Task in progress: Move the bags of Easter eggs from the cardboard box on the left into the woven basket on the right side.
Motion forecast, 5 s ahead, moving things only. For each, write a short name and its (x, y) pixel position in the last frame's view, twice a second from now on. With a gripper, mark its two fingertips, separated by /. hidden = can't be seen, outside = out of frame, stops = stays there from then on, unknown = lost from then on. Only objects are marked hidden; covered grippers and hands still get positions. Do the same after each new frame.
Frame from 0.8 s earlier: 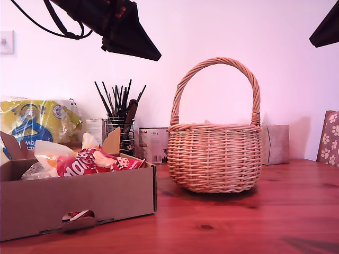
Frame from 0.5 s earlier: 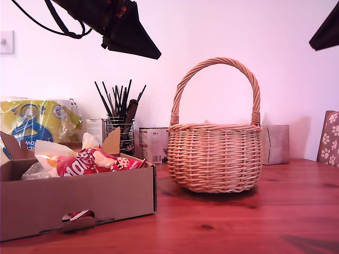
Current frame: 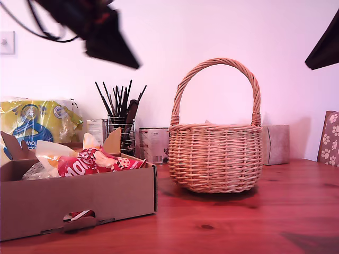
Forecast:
red bag of Easter eggs: (87, 167) (87, 167) (87, 167) (86, 170) (84, 173) (87, 157) (114, 95) (171, 71) (199, 85) (207, 121) (212, 142)
robot's left gripper: (139, 68)/(139, 67) (92, 68)/(92, 68) (69, 95)/(74, 92) (84, 147)/(103, 146) (83, 175)/(102, 173) (89, 174)/(91, 174) (106, 67)/(108, 66) (177, 49)/(178, 49) (192, 72)/(193, 72) (204, 88)/(212, 87) (180, 54)/(197, 49)
robot's right gripper: (307, 66)/(308, 67) (295, 65)/(296, 65) (293, 72)/(294, 72) (292, 74)/(293, 74) (292, 74)/(293, 74) (292, 74)/(293, 74) (292, 74)/(293, 75) (295, 65)/(296, 66) (323, 14)/(323, 15) (314, 3)/(315, 3) (314, 3)/(315, 3)

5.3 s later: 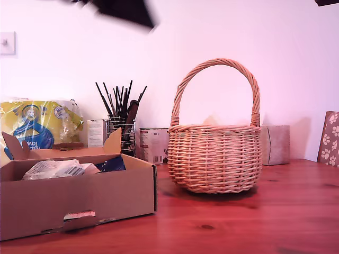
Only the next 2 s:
robot's left gripper: (143, 40)/(145, 39) (85, 105)/(85, 105) (57, 126)/(83, 128) (51, 157)/(84, 163) (42, 184)/(75, 190)

